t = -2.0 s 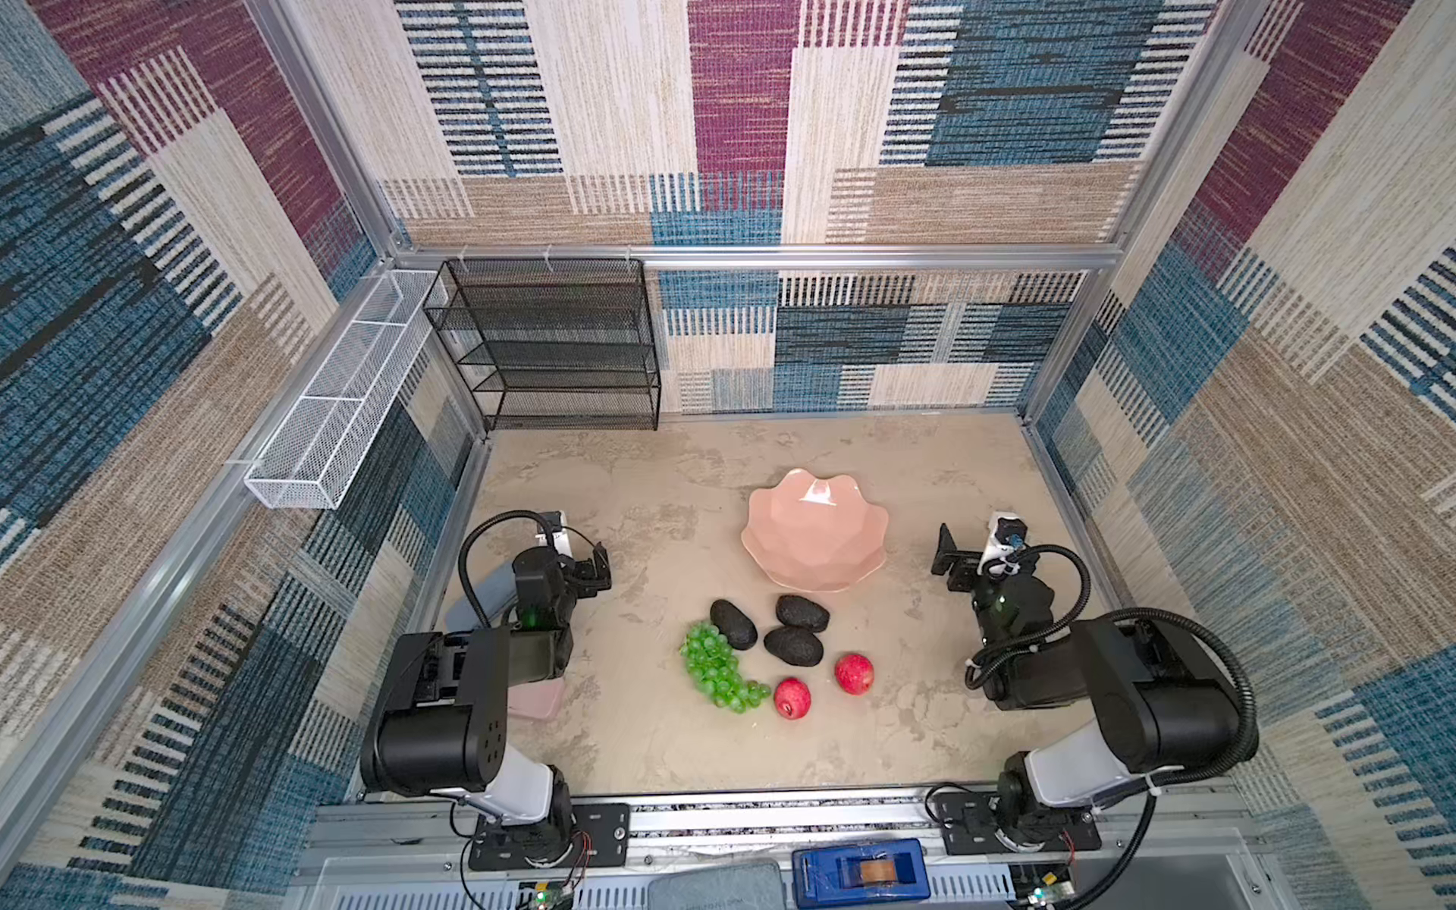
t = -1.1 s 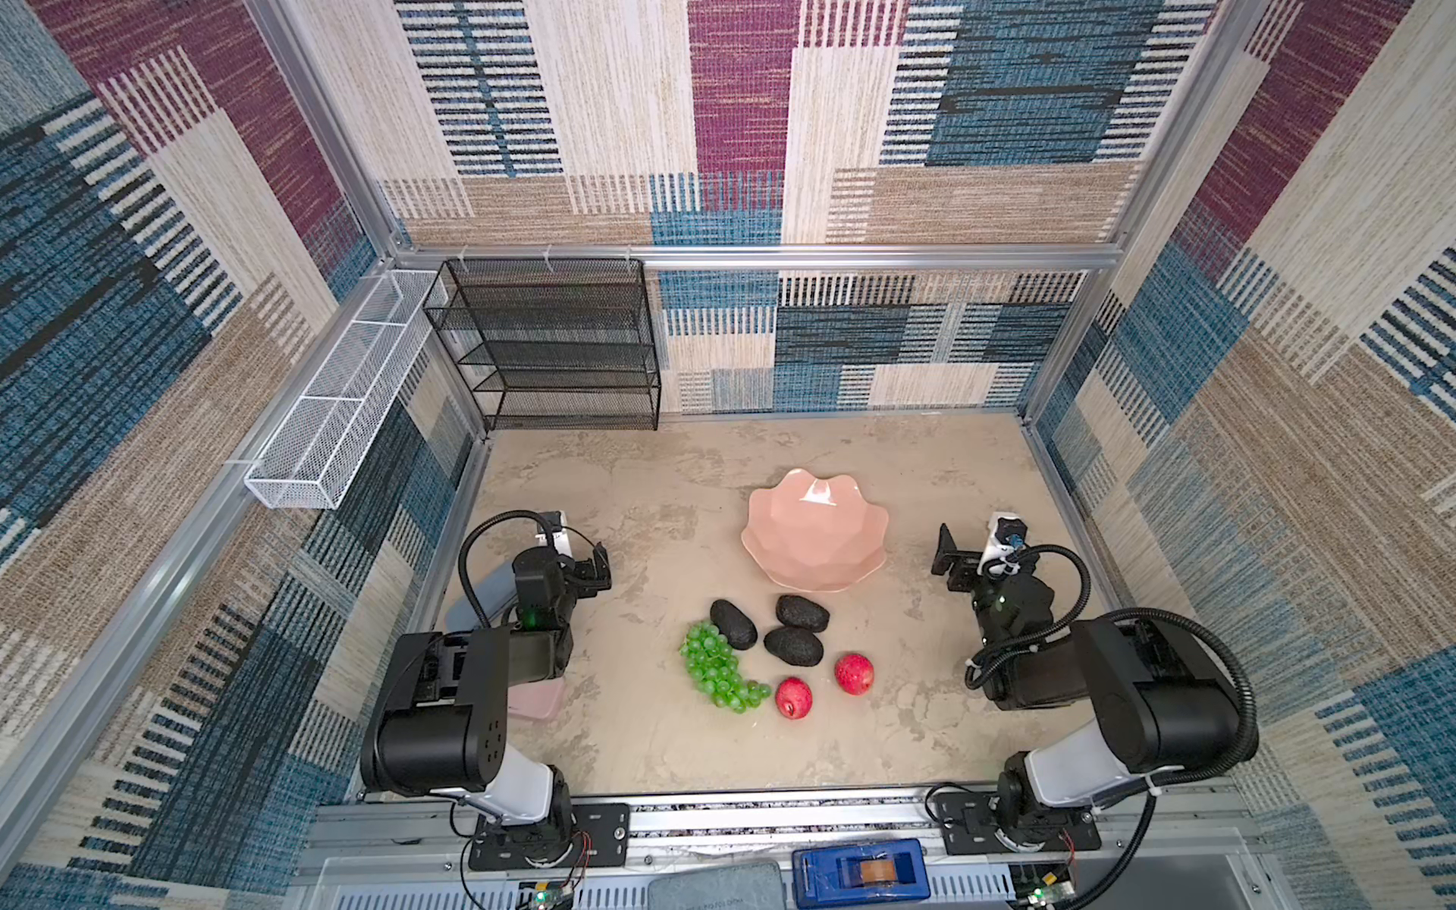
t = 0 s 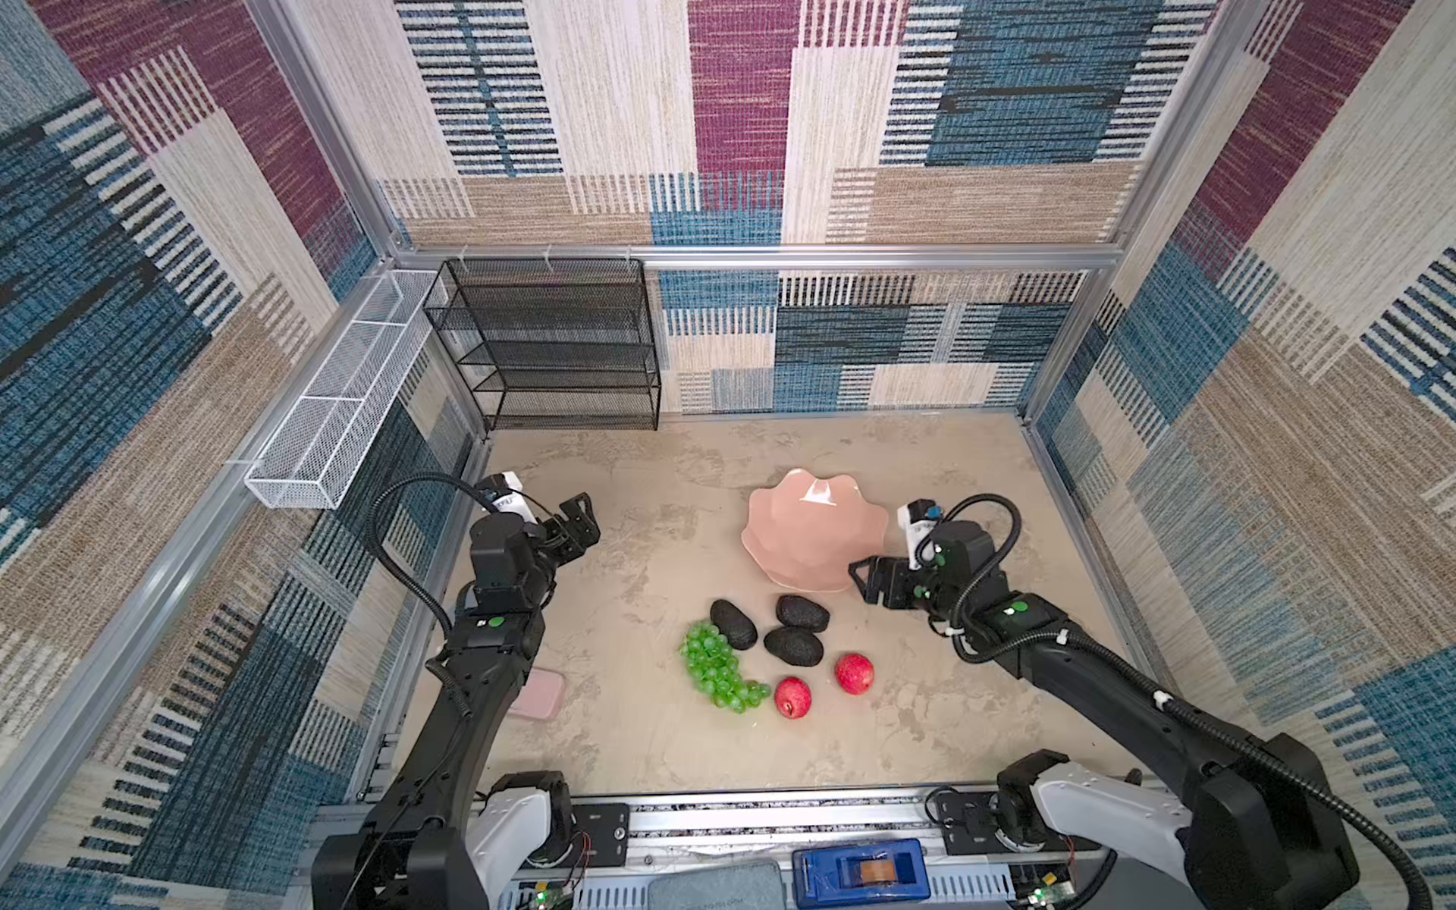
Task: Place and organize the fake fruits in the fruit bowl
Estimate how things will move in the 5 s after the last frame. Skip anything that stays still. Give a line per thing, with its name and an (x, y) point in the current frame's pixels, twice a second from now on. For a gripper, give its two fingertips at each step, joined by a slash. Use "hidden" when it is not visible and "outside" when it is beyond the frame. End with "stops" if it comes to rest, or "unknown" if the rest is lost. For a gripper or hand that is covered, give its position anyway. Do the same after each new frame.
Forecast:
red apple: (853, 673) (853, 673) (857, 621) hidden (801, 528) (801, 528) (801, 528) (801, 528) hidden hidden hidden
red apple: (792, 696) (792, 696) (792, 696) (792, 696) (792, 696) (792, 696) (796, 698) (800, 691) hidden hidden (817, 553)
robot's left gripper: (540, 520)/(586, 497) (543, 521)/(588, 497) (547, 523)/(591, 498) (574, 522)/(610, 500) (674, 584)/(714, 582) (752, 653)/(790, 681) (778, 684)/(813, 717) (790, 693)/(811, 713) (818, 557)/(841, 573) (815, 544)/(840, 558) (789, 504)/(825, 518)
robot's right gripper: (851, 568)/(893, 569) (838, 666)/(879, 668) (843, 633)/(870, 635) (801, 533)/(829, 532) (787, 527)/(816, 524) (816, 481)/(867, 483) (865, 491)/(919, 500) (876, 491)/(931, 501) (885, 501)/(940, 511) (888, 512)/(943, 523) (870, 527)/(920, 527)

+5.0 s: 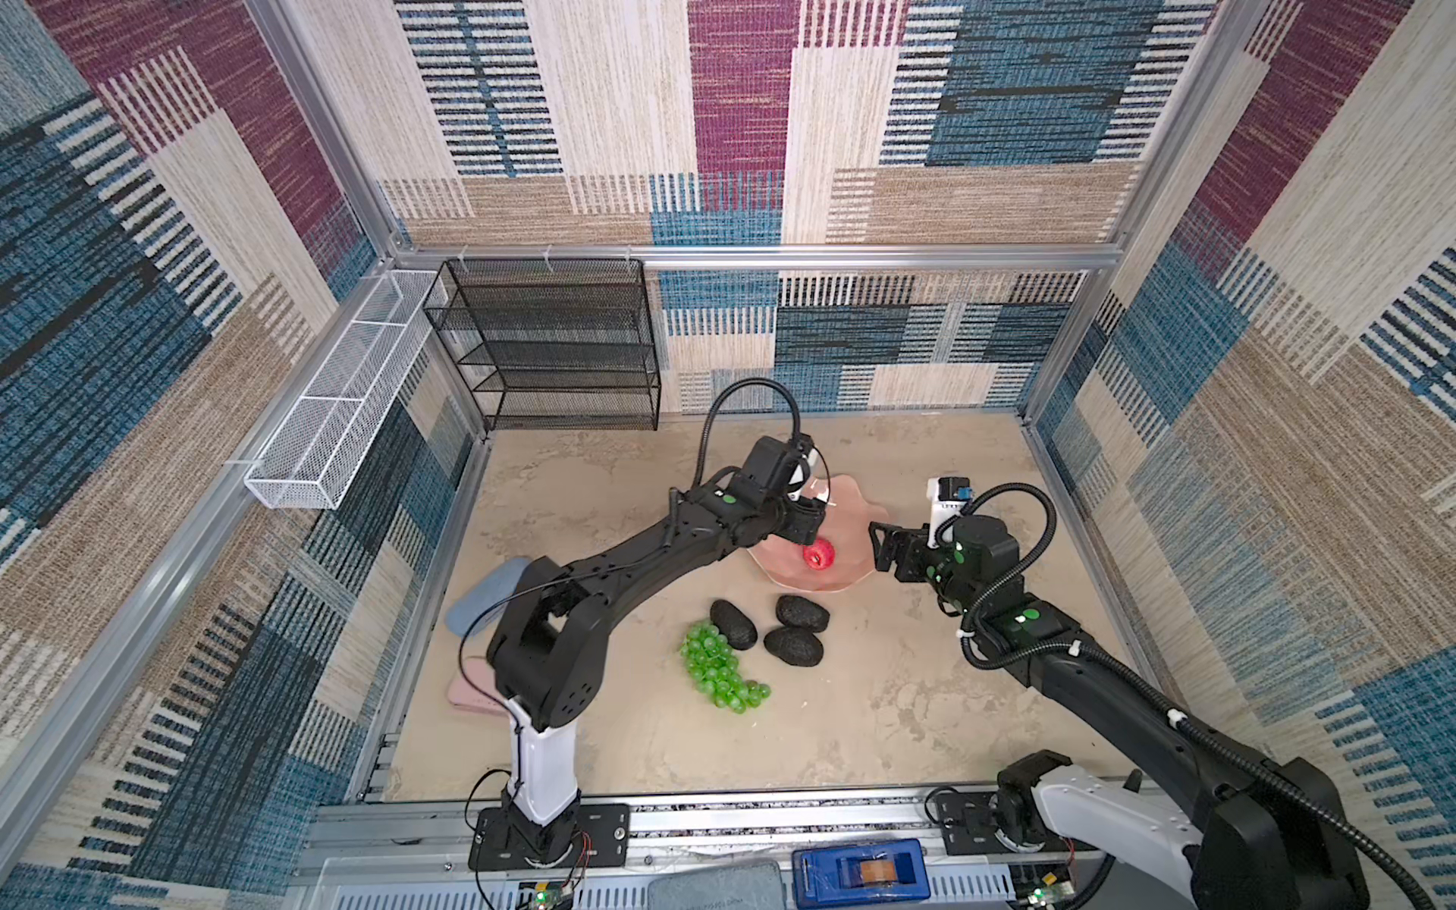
dark avocado: (794, 646) (794, 646) (801, 644) (835, 632) (846, 507) (837, 516) (824, 534) stops
dark avocado: (733, 623) (733, 623) (733, 623) (733, 623) (733, 623) (733, 623) (737, 625) (740, 624) (749, 611) (785, 551) (780, 541)
robot's left gripper: (789, 504)/(825, 518) (646, 529)/(690, 525) (630, 539)/(674, 531) (629, 539)/(673, 532) (663, 551)/(700, 548) (699, 599)/(737, 601) (709, 614)/(748, 618) (728, 614)/(764, 618) (734, 604)/(759, 608) (776, 538)/(801, 542) (769, 531)/(796, 532)
robot's right gripper: (870, 527)/(920, 527) (787, 630)/(825, 610) (779, 649)/(803, 633) (813, 623)/(840, 612) (835, 507)/(863, 506) (828, 513)/(857, 513) (830, 488)/(873, 490) (843, 495)/(890, 496) (850, 495)/(899, 497) (858, 502)/(913, 503) (866, 516)/(921, 517)

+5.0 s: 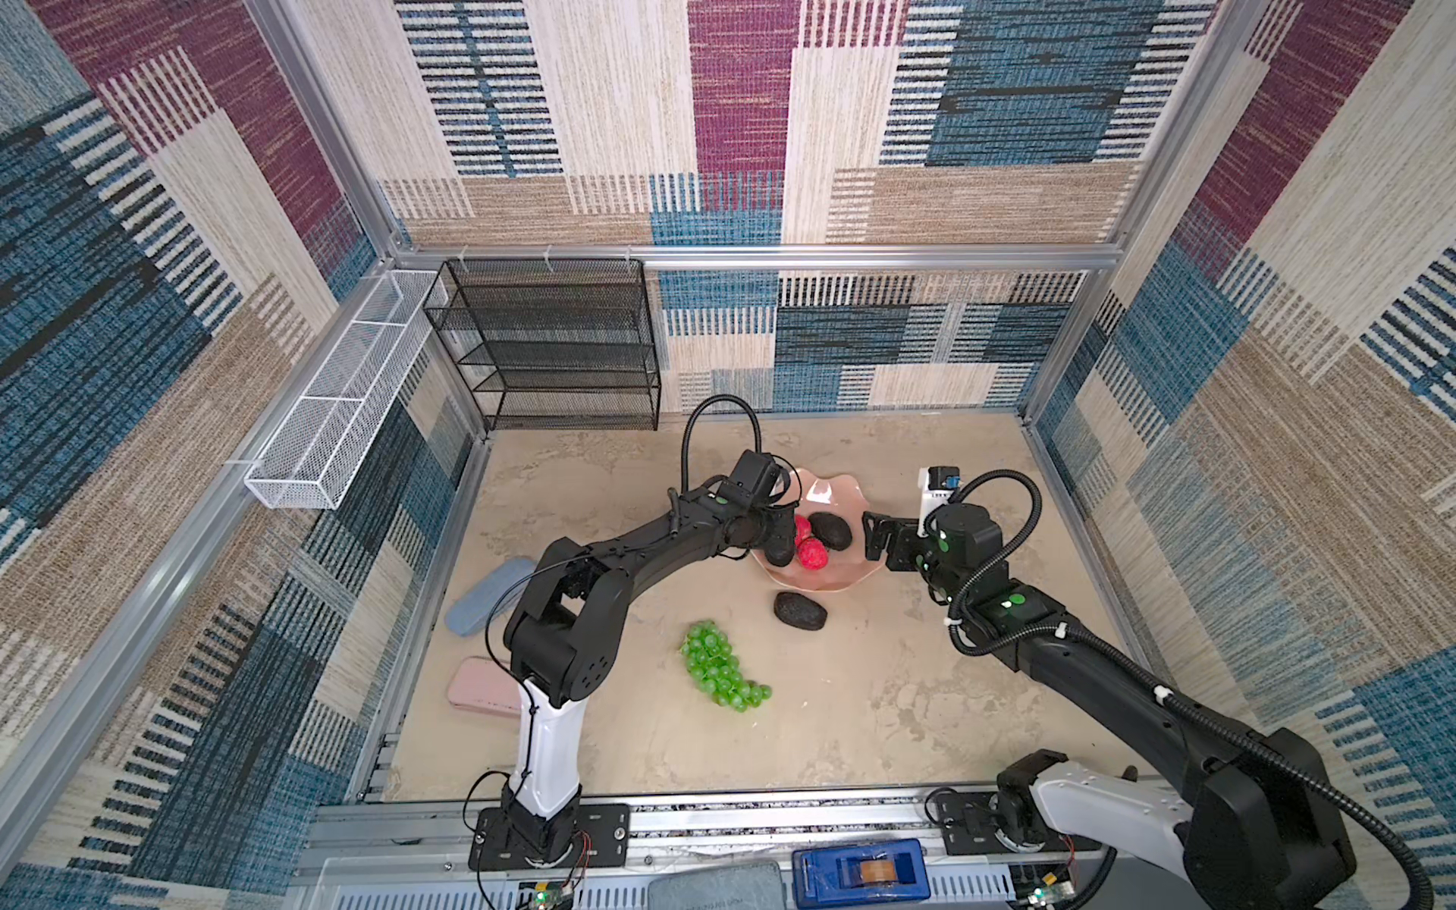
dark avocado: (798, 610) (798, 610) (798, 610) (798, 609) (801, 609) (825, 604) (852, 518) (855, 528) (847, 539) stops
robot's left gripper: (769, 531)/(796, 532) (747, 501)/(779, 499) (645, 512)/(687, 504) (622, 523)/(665, 513) (614, 533)/(658, 523) (610, 545)/(654, 535) (609, 582)/(652, 570) (622, 626)/(661, 611) (631, 627)/(668, 612) (618, 619)/(657, 604) (598, 614)/(642, 600)
robot's right gripper: (866, 516)/(921, 517) (834, 560)/(880, 551) (795, 617)/(833, 600) (787, 617)/(826, 601) (777, 613)/(799, 602) (810, 609)/(834, 600) (841, 508)/(866, 507) (843, 519)/(869, 521) (829, 511)/(870, 512) (719, 651)/(754, 613) (694, 678)/(726, 638)

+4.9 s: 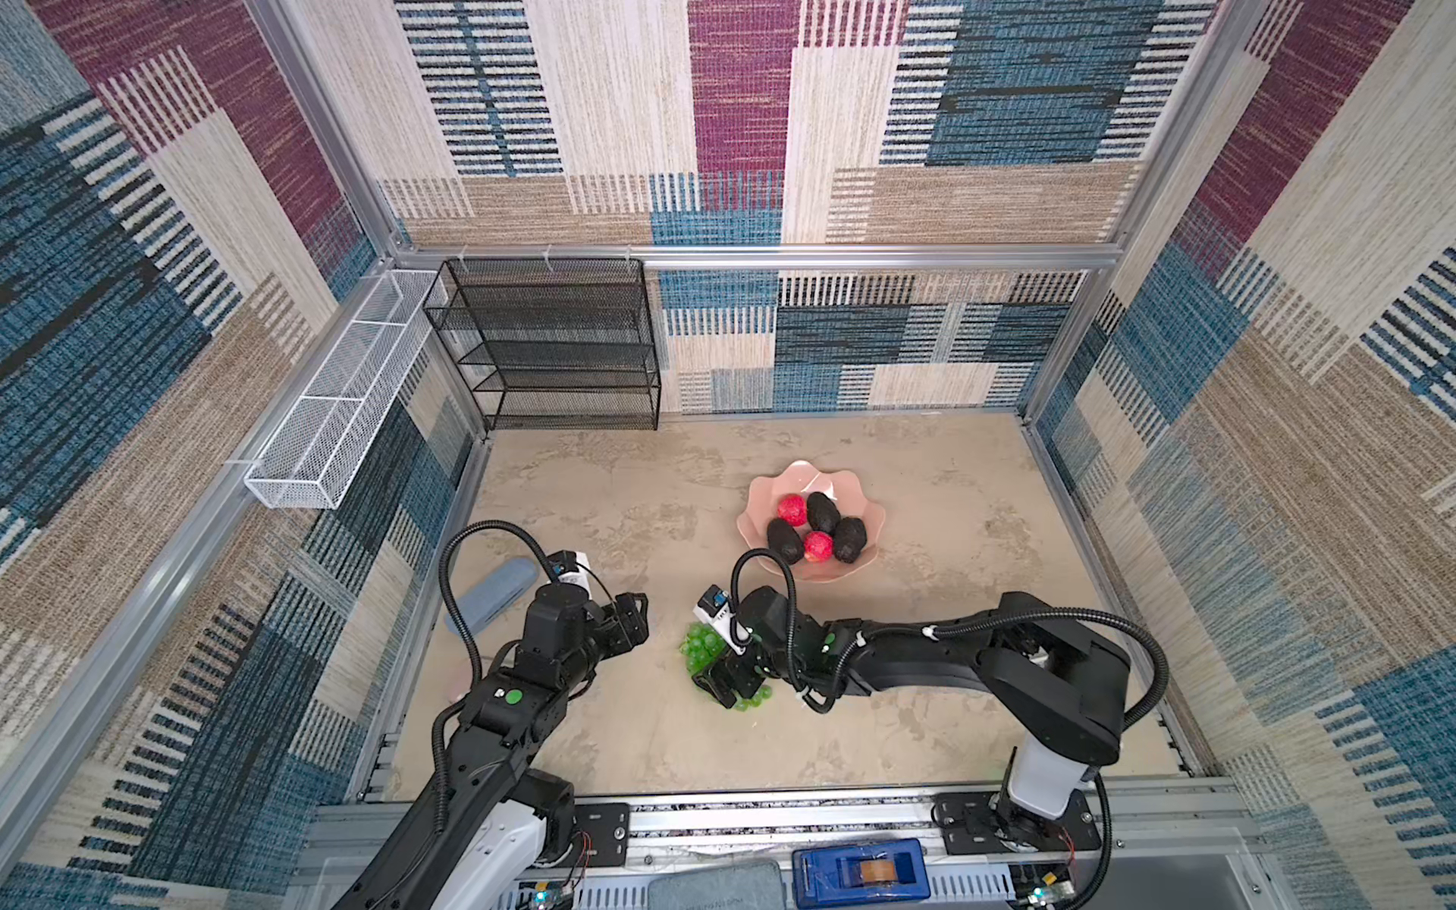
green grape bunch: (721, 667) (717, 656) (786, 586) (806, 538) (813, 528) (817, 523) stops
robot's left gripper: (602, 613)/(645, 599) (593, 611)/(638, 597) (602, 587)/(647, 579) (607, 576)/(652, 569) (607, 575)/(653, 569) (605, 567)/(652, 561) (548, 555)/(608, 545) (525, 573)/(582, 560) (535, 556)/(592, 547) (539, 560)/(595, 552) (531, 548)/(589, 538)
robot's right gripper: (696, 678)/(729, 637) (701, 664)/(719, 642) (746, 555)/(764, 544) (779, 483)/(798, 474) (790, 474)/(807, 468) (782, 484)/(825, 471) (831, 467)/(880, 455) (943, 530)/(1005, 539) stops

